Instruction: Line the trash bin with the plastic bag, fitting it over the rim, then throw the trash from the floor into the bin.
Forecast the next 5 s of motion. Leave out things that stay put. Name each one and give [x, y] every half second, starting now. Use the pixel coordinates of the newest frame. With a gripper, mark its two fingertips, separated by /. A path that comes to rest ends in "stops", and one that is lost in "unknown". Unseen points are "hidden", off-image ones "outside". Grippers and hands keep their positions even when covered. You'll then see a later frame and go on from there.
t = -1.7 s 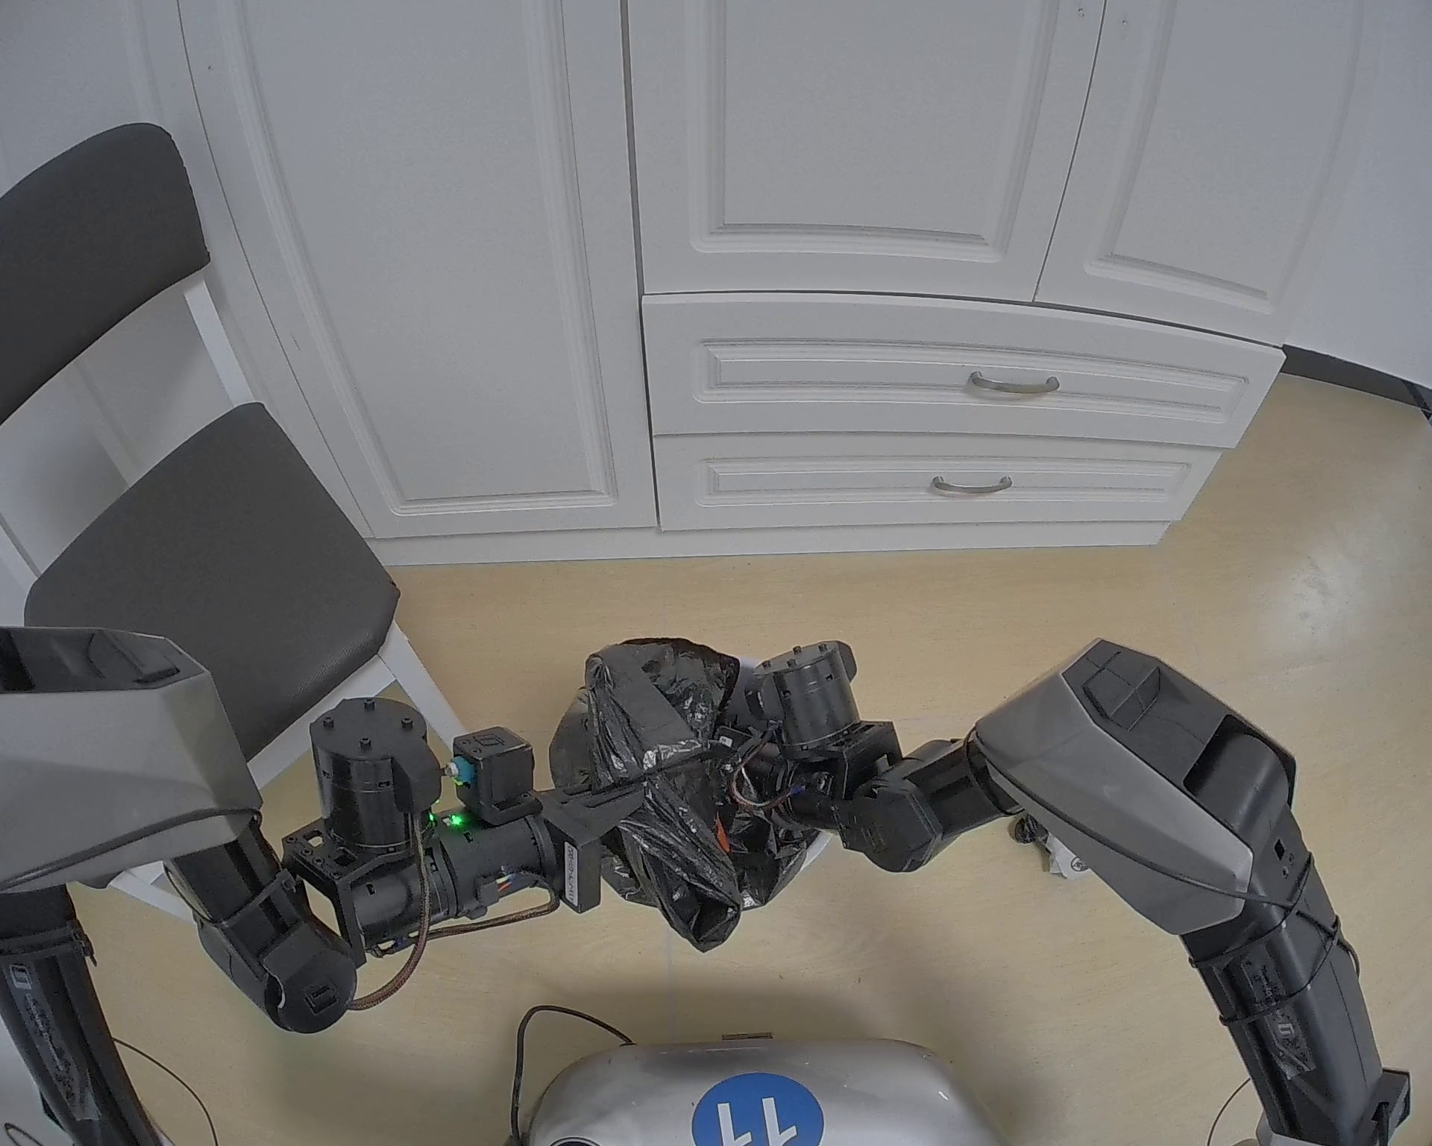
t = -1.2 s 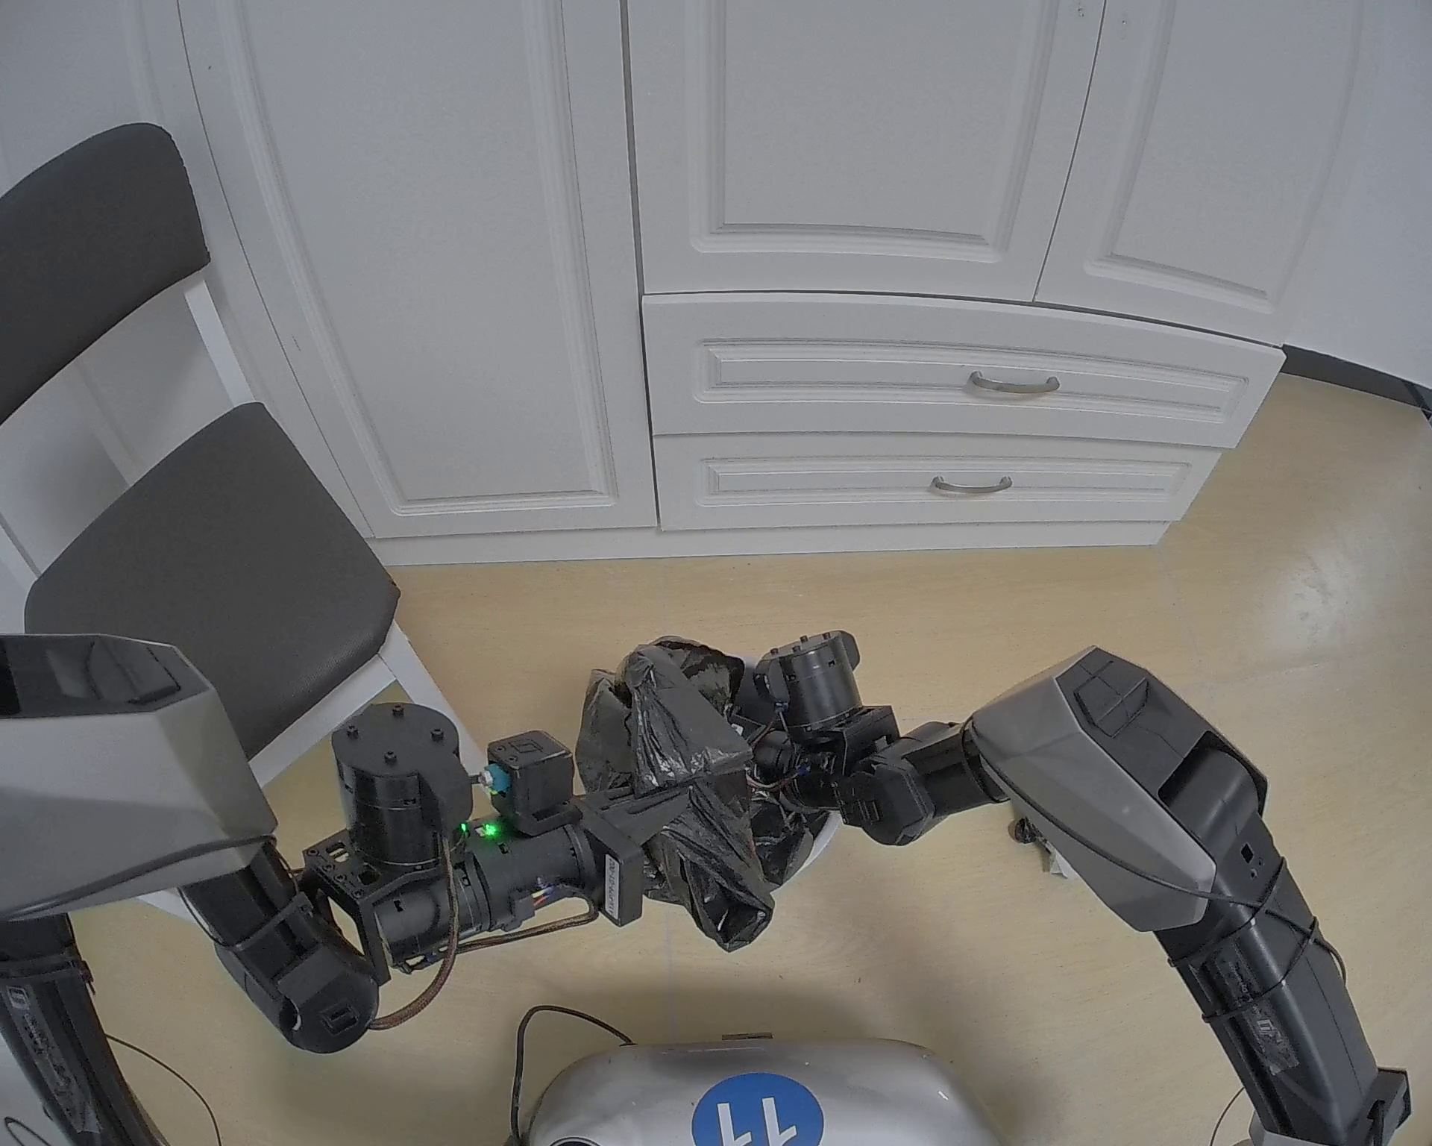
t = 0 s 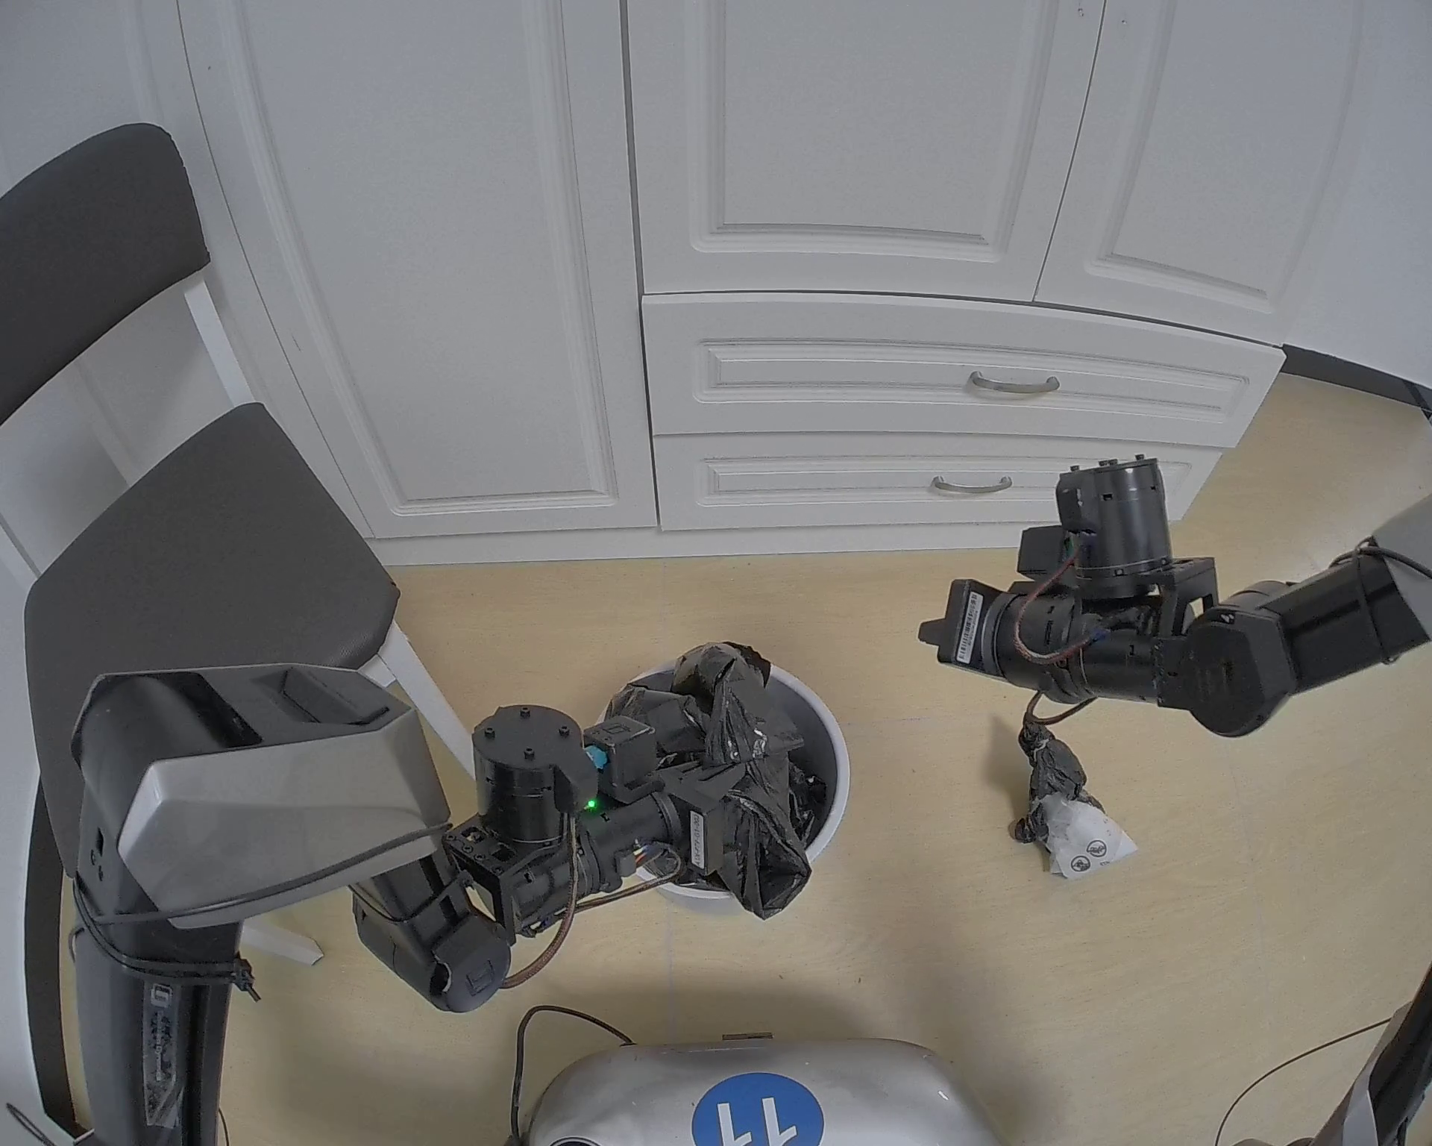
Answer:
robot's left gripper: [735, 760]/[741, 763] [743, 805]/[748, 807] [728, 767]/[734, 768] [722, 753]/[728, 754] [667, 734]/[771, 759] [574, 764]/[687, 799] [596, 739]/[710, 768] [599, 742]/[714, 764] [603, 735]/[718, 757] [617, 749]/[731, 769] [624, 747]/[735, 764]
robot's right gripper: [923, 635]/[928, 636] [916, 645]/[921, 647] [918, 669]/[923, 669] [917, 709]/[922, 709] [917, 721]/[922, 720] [855, 750]/[861, 748] [759, 792]/[765, 791] [752, 798]/[765, 796] [728, 774]/[846, 758] [752, 767]/[863, 754] [785, 756]/[852, 750]

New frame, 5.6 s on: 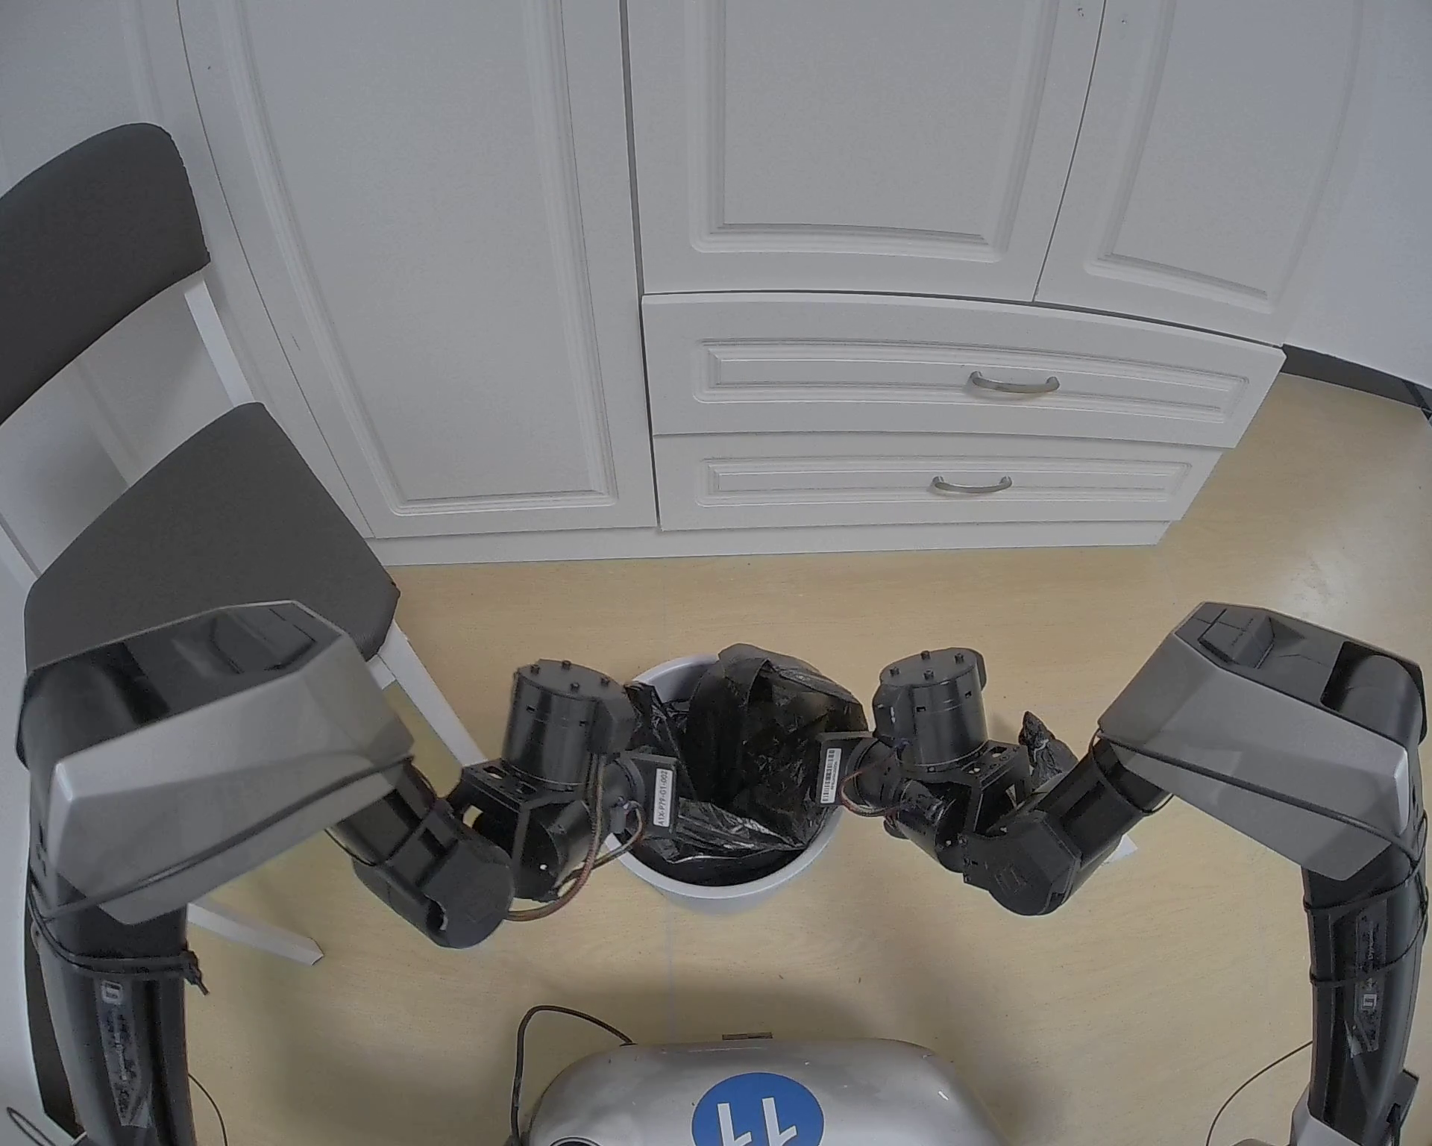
black plastic bag: [743, 761] [745, 770] [747, 780] [745, 784] [740, 794] [729, 818] stops
robot's left gripper: [638, 750]/[644, 751] [591, 737]/[597, 737] [629, 794]/[635, 795] [626, 793]/[632, 794] [577, 839]/[583, 842] [584, 860]/[589, 863] [588, 858]/[593, 861] [593, 856]/[611, 864] [549, 844]/[645, 895] [536, 826]/[633, 876] [532, 810]/[630, 857]
robot's right gripper: [839, 735]/[844, 735] [908, 711]/[913, 711] [916, 735]/[921, 734] [895, 749]/[900, 749] [904, 796]/[909, 794] [872, 852]/[877, 850] [829, 863]/[923, 822] [854, 820]/[958, 770] [784, 788]/[868, 703] [770, 819]/[842, 733] [803, 735]/[808, 731]

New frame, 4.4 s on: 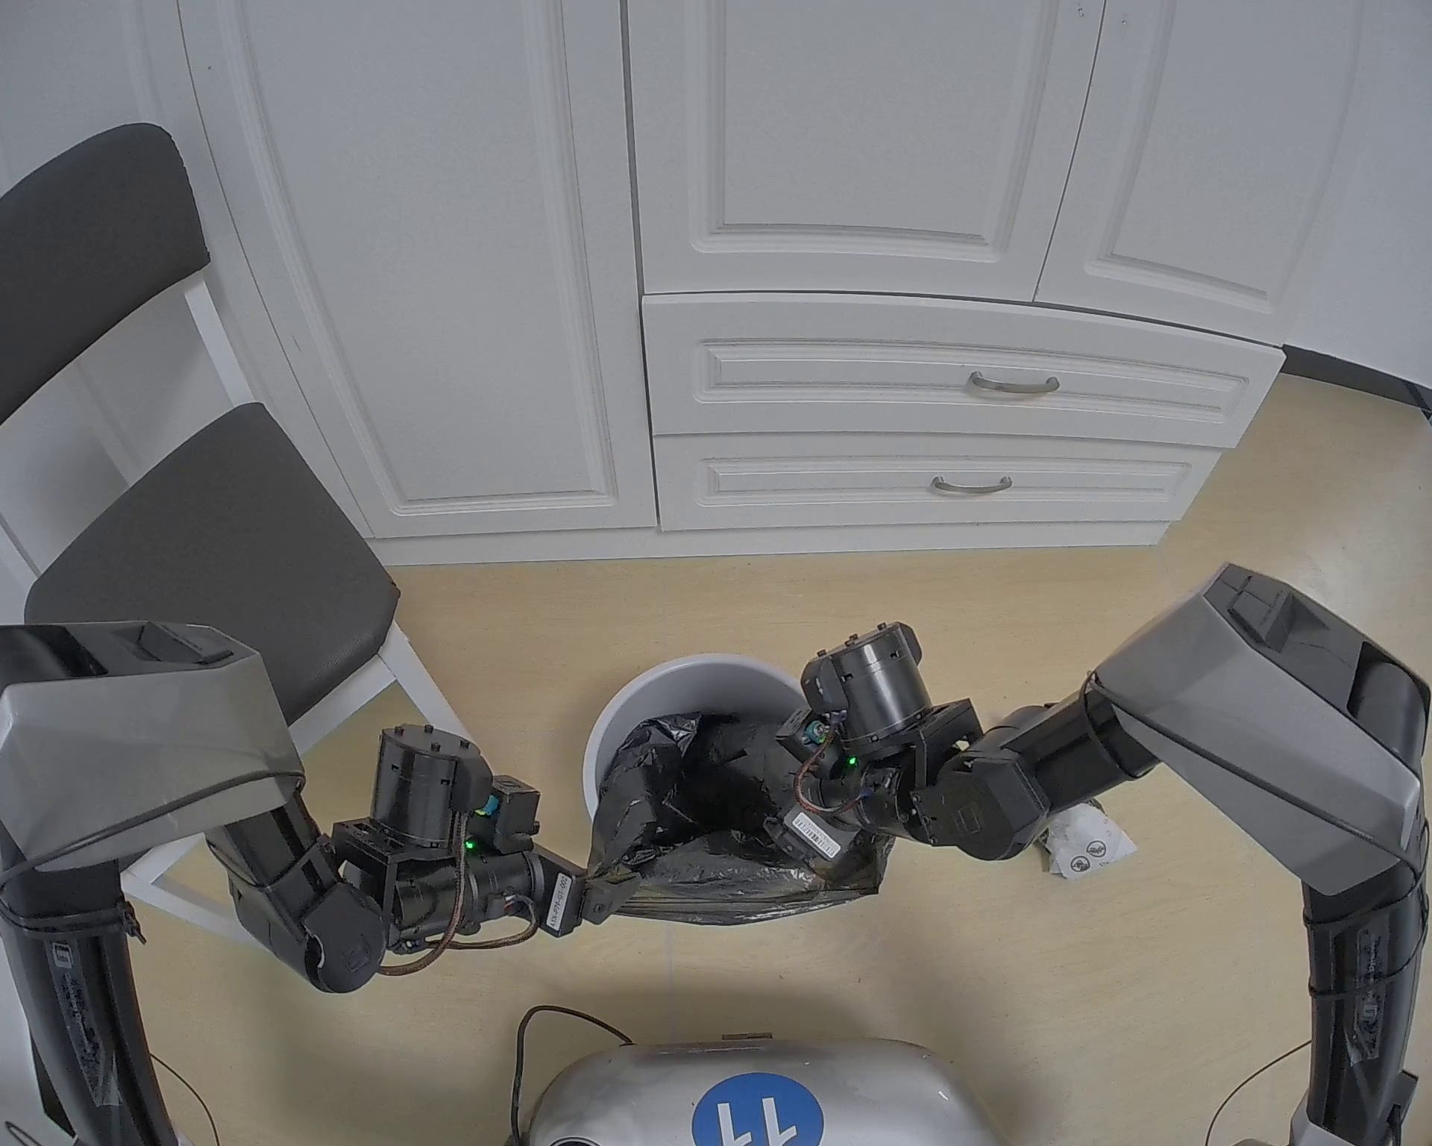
black plastic bag: [732, 821] [733, 815] [734, 808] [732, 804] [730, 799] stops
robot's left gripper: [537, 828]/[634, 878] [532, 815]/[630, 863] [534, 790]/[636, 823] [544, 803]/[643, 832] [596, 812]/[602, 814] [556, 799]/[561, 800] [538, 793]/[544, 793] [532, 788]/[537, 788] [542, 783]/[547, 783] [545, 770]/[551, 771] [545, 768]/[551, 768]
robot's right gripper: [774, 820]/[845, 734] [800, 751]/[807, 745] [804, 687]/[810, 685] [799, 676]/[805, 674] [811, 682]/[816, 680] [869, 700]/[874, 699] [896, 716]/[901, 715] [912, 726]/[917, 725] [853, 742]/[954, 708] [764, 769]/[851, 692] [733, 812]/[797, 724]

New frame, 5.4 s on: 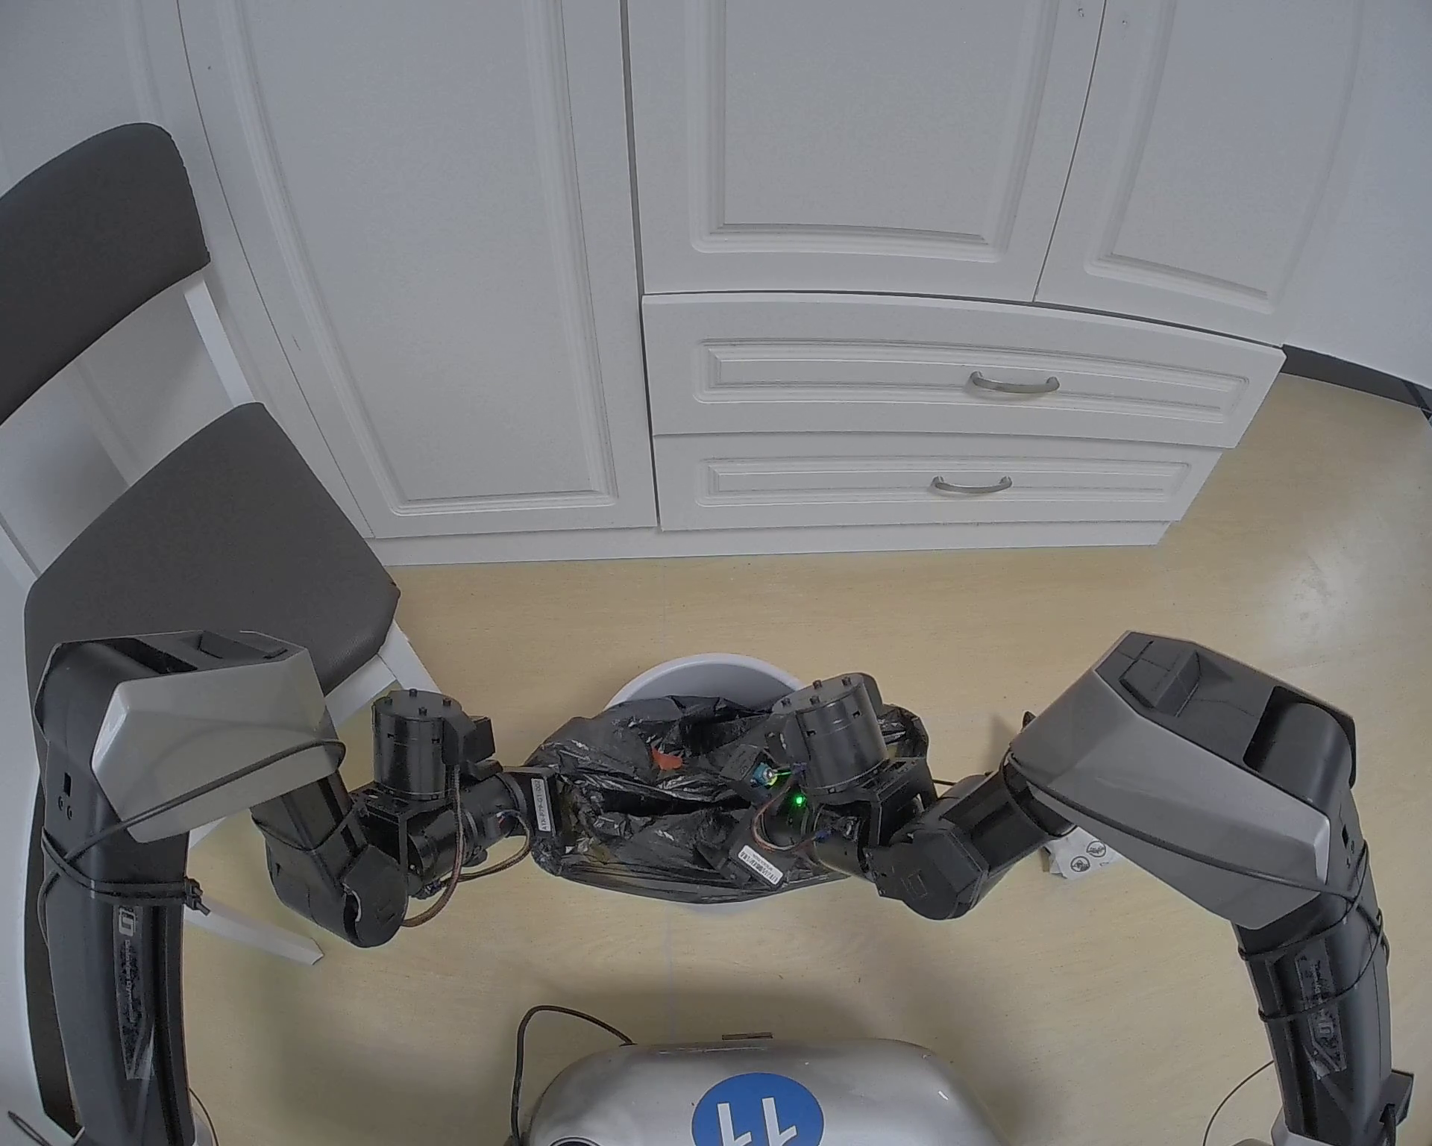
black plastic bag: [723, 799] [723, 799] [723, 799] [723, 799] [723, 799] [723, 799] [722, 797] [720, 792] [719, 772] [720, 759] [725, 757]
robot's left gripper: [545, 768]/[551, 768] [545, 762]/[551, 762] [546, 764]/[551, 764] [547, 760]/[553, 760] [548, 762]/[553, 762] [548, 763]/[554, 763] [548, 764]/[554, 765] [551, 759]/[557, 760] [563, 754]/[569, 754] [573, 721]/[578, 721] [578, 713]/[584, 713]
robot's right gripper: [708, 840]/[772, 751] [704, 835]/[772, 754] [726, 772]/[744, 754] [736, 694]/[740, 691] [706, 784]/[781, 710] [699, 803]/[772, 730] [735, 757]/[741, 752] [738, 705]/[742, 702] [741, 649]/[745, 646] [742, 619]/[747, 616] [703, 647]/[788, 600]

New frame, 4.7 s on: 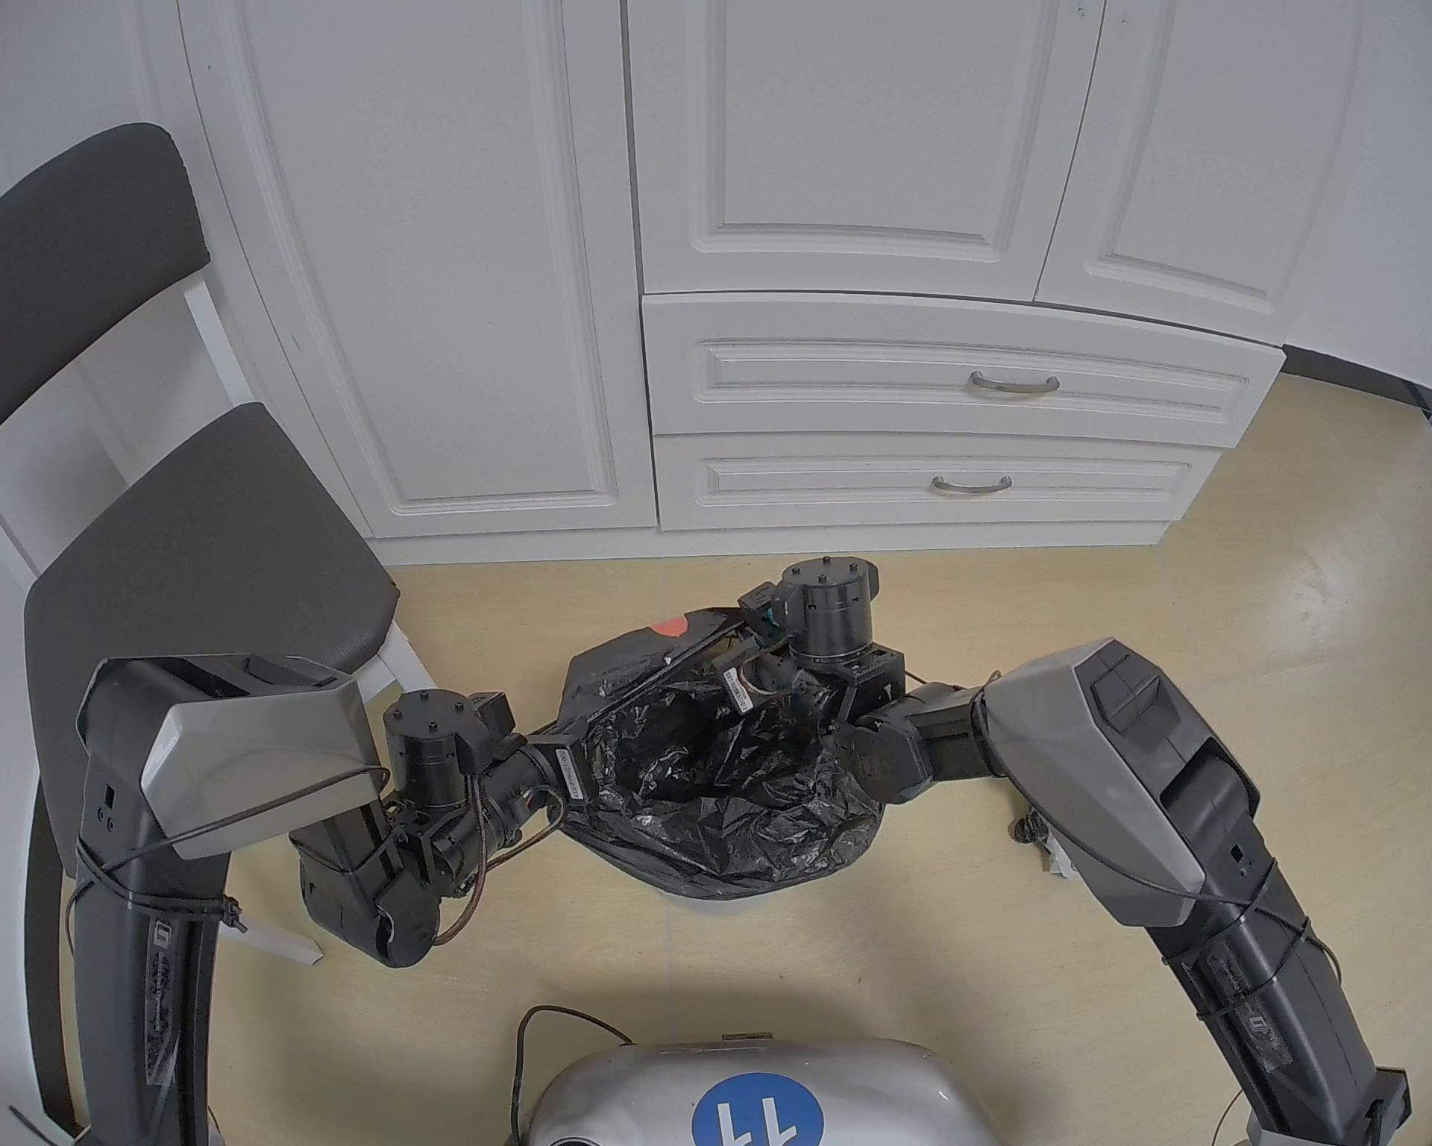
robot's left gripper: [576, 719]/[582, 719] [578, 716]/[584, 715] [533, 733]/[629, 738] [551, 725]/[652, 753] [529, 700]/[632, 723] [510, 697]/[612, 724] [511, 670]/[613, 678] [517, 655]/[616, 648] [518, 659]/[613, 649] [510, 691]/[600, 677] [511, 689]/[600, 663]
robot's right gripper: [743, 625]/[750, 621] [705, 629]/[797, 578] [778, 667]/[886, 643] [810, 714]/[914, 700] [808, 729]/[907, 716] [810, 710]/[908, 703] [819, 681]/[912, 682] [819, 664]/[907, 675] [829, 670]/[913, 684] [829, 679]/[912, 692] [839, 672]/[923, 686]

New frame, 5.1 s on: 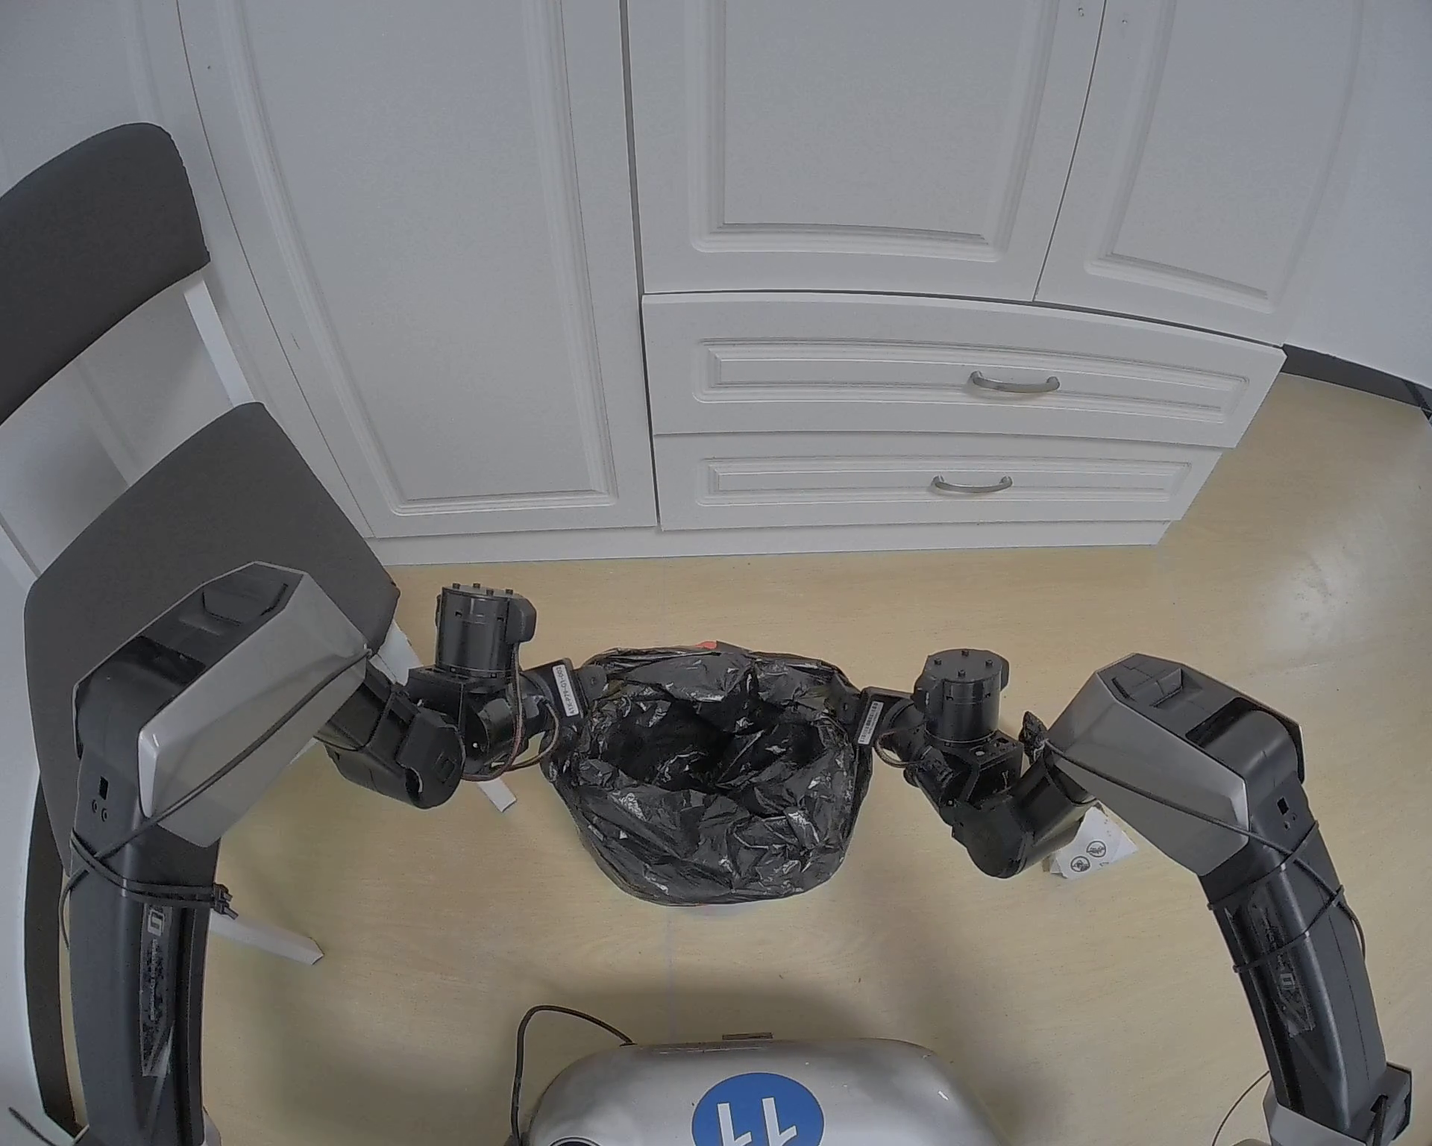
robot's left gripper: [506, 699]/[597, 673] [494, 716]/[582, 684] [503, 739]/[588, 708] [507, 733]/[589, 696] [505, 729]/[587, 692] [489, 702]/[585, 677] [495, 699]/[598, 680] [489, 695]/[598, 694] [462, 671]/[567, 688] [422, 660]/[522, 674] [420, 660]/[520, 672]
robot's right gripper: [842, 679]/[925, 692] [858, 687]/[943, 701] [866, 702]/[950, 714] [862, 722]/[945, 734] [869, 713]/[952, 728] [882, 663]/[972, 679] [875, 680]/[969, 691] [748, 730]/[856, 716] [677, 811]/[779, 764] [653, 906]/[750, 848] [668, 828]/[769, 777]

